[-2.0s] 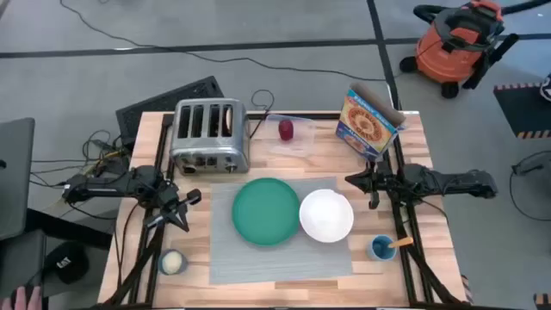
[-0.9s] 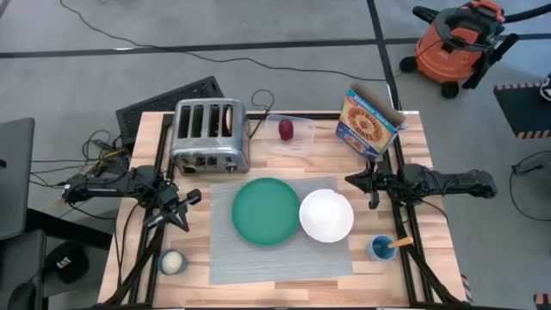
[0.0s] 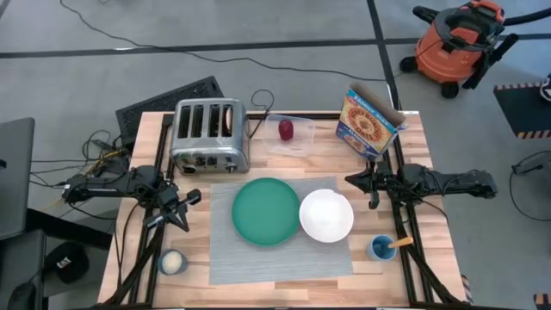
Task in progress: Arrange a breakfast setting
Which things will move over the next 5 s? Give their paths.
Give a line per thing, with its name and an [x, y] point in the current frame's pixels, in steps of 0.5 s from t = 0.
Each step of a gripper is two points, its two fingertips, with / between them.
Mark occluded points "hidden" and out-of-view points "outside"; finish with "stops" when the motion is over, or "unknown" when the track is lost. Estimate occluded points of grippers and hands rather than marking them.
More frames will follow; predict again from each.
robot's left gripper: [187, 232]/[187, 232] [187, 232]/[187, 232] [214, 187]/[214, 187] [208, 162]/[208, 162] [210, 157]/[210, 157] [228, 156]/[228, 156] [246, 155]/[246, 155] [247, 142]/[250, 147] [264, 164]/[266, 174] [254, 214]/[251, 224] [249, 234]/[245, 244]

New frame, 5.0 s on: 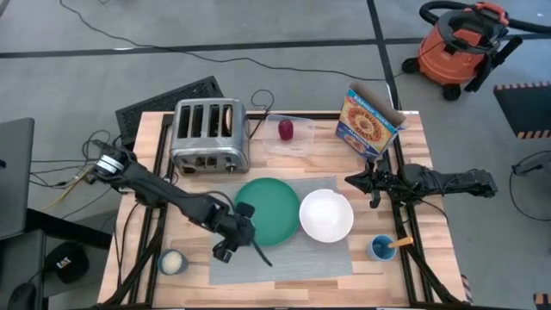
green plate: [266, 212] [266, 212] [263, 210] [245, 214] [240, 216] stops
orange shop vacuum: [460, 48] [463, 52] [470, 56] [473, 59] stops
robot's left gripper: [249, 234]/[245, 244] [249, 233]/[245, 241] [246, 237]/[246, 238] [231, 246]/[231, 246] [230, 248]/[229, 256] [240, 224]/[238, 234] [244, 208]/[242, 218] [246, 203]/[243, 214] [246, 201]/[244, 212] [249, 198]/[247, 209] [251, 200]/[248, 210]
robot's right gripper: [345, 179]/[345, 179] [345, 180]/[345, 179] [345, 180]/[345, 179] [345, 180]/[345, 179] [345, 180]/[345, 178] [357, 173]/[355, 161] [361, 158]/[362, 144] [389, 124]/[399, 113] [402, 134]/[413, 124] [401, 146]/[411, 137] [392, 148]/[405, 138]

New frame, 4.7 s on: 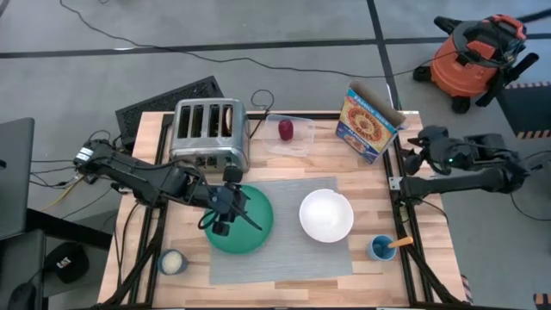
blue cereal box: [369, 122] [369, 122] [369, 122] [369, 122] [369, 122] [368, 122] [367, 119] [362, 114] [326, 131] [309, 143] [295, 148]
robot's left gripper: [251, 200]/[248, 210] [250, 203]/[248, 213] [250, 203]/[248, 214] [250, 203]/[248, 214] [253, 203]/[250, 214] [254, 203]/[251, 214] [254, 204]/[251, 215] [261, 188]/[259, 204] [258, 181]/[258, 198] [247, 172]/[249, 193] [250, 165]/[253, 189]
robot's right gripper: [396, 149]/[406, 140] [391, 147]/[408, 135] [387, 143]/[403, 133] [385, 137]/[401, 127] [385, 130]/[403, 119] [378, 127]/[396, 117] [378, 124]/[385, 120] [379, 117]/[380, 117] [350, 135]/[351, 135] [339, 148]/[339, 148] [329, 153]/[329, 153]

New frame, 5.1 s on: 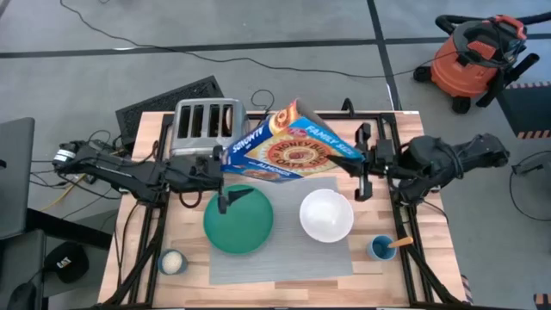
blue cereal box: [293, 148] [286, 152] [279, 156] [274, 161] [271, 162] [263, 174] [273, 188] [287, 198] [302, 199] stops
robot's left gripper: [251, 164]/[254, 188] [245, 153]/[250, 179] [245, 159]/[247, 187] [247, 168]/[246, 189] [242, 173]/[242, 183] [228, 176]/[227, 185] [237, 194]/[235, 202] [249, 188]/[246, 197] [263, 186]/[261, 195] [263, 182]/[260, 191] [266, 179]/[263, 188]
robot's right gripper: [327, 155]/[327, 155] [325, 170]/[325, 169] [323, 170]/[323, 169] [312, 166]/[312, 164] [318, 175]/[318, 165] [359, 181]/[355, 164] stops

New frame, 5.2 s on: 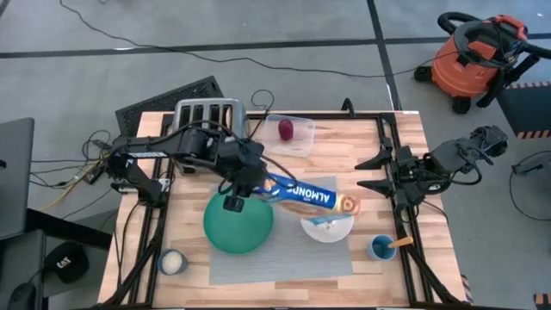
robot's left gripper: [264, 183]/[261, 191] [267, 178]/[265, 187] [266, 179]/[264, 188] [269, 178]/[267, 186] [268, 175]/[267, 184] [269, 179]/[267, 188] [270, 183]/[268, 190] [270, 186]/[270, 188] [273, 184]/[273, 184] stops

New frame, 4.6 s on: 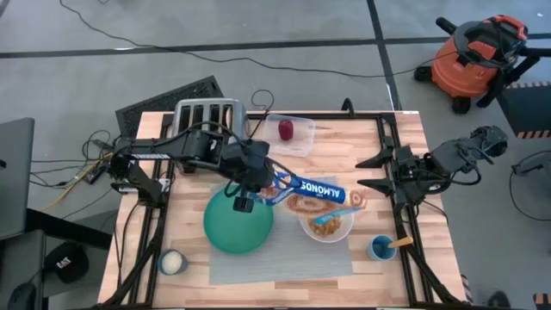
blue cereal box: [311, 195] [311, 194] [311, 192] [309, 192] [305, 193] [300, 193] [288, 187] [280, 187] [276, 184] [272, 166] [266, 151]
orange shop vacuum: [474, 59] [474, 59] [474, 59] [474, 59] [474, 59] [474, 59] [474, 60] [477, 61] [484, 64] stops
robot's left gripper: [272, 185]/[272, 185] [272, 181]/[272, 181] [272, 186]/[272, 186] [272, 183]/[272, 183] [271, 184]/[271, 185] [261, 184]/[261, 184] [247, 183]/[247, 183] [243, 188]/[243, 188] [241, 188]/[241, 188] [237, 174]/[237, 174] [227, 165]/[227, 165]
robot's right gripper: [358, 181]/[356, 166] [358, 181]/[356, 166] [359, 181]/[357, 166] [359, 180]/[357, 165] [360, 180]/[357, 165] [360, 180]/[357, 165] [360, 179]/[357, 164] [359, 180]/[357, 165] [356, 177]/[354, 159] [347, 182]/[347, 163] [309, 178]/[312, 158]

